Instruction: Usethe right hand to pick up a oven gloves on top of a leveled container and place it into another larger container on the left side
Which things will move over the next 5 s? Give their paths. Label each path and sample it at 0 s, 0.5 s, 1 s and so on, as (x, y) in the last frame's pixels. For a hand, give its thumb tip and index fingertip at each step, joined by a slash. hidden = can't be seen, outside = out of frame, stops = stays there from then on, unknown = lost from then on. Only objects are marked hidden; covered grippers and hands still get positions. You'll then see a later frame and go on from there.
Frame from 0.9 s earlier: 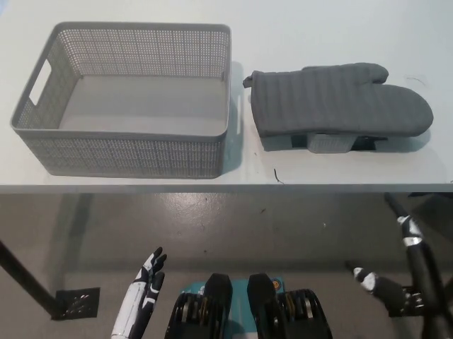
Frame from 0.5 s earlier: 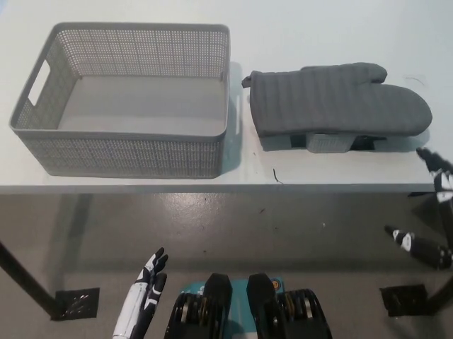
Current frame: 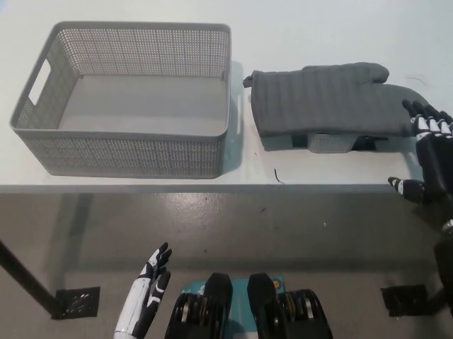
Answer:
gray quilted oven mitt: (335, 101) (335, 101) (335, 101) (335, 101) (335, 100) (334, 97) (332, 97) (329, 92) (333, 76) hidden hidden
right robot hand: (389, 179)/(403, 101) (382, 186)/(392, 112) (374, 175)/(386, 100) (384, 164)/(397, 88) (385, 150)/(398, 73) (382, 134)/(394, 58) (372, 139)/(382, 78) (369, 133)/(369, 92) (374, 108)/(373, 70) (380, 36)/(382, 20) outside

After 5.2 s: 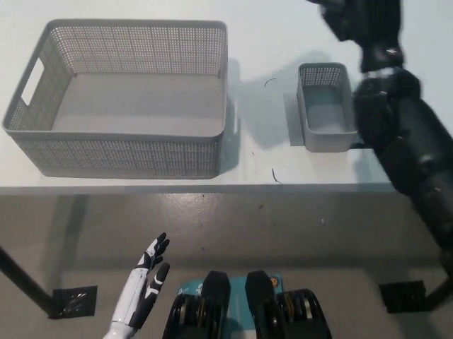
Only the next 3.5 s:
gray quilted oven mitt: hidden hidden hidden (137, 85) (140, 100) (140, 103) stops
left robot hand: (167, 263)/(165, 233) (168, 263)/(166, 233) (169, 263)/(167, 233) (172, 262)/(170, 231) (176, 259)/(175, 227) stops
right robot hand: outside outside (179, 21)/(177, 0) (176, 47)/(177, 0) outside outside (324, 183)/(373, 84) (306, 283)/(339, 201)

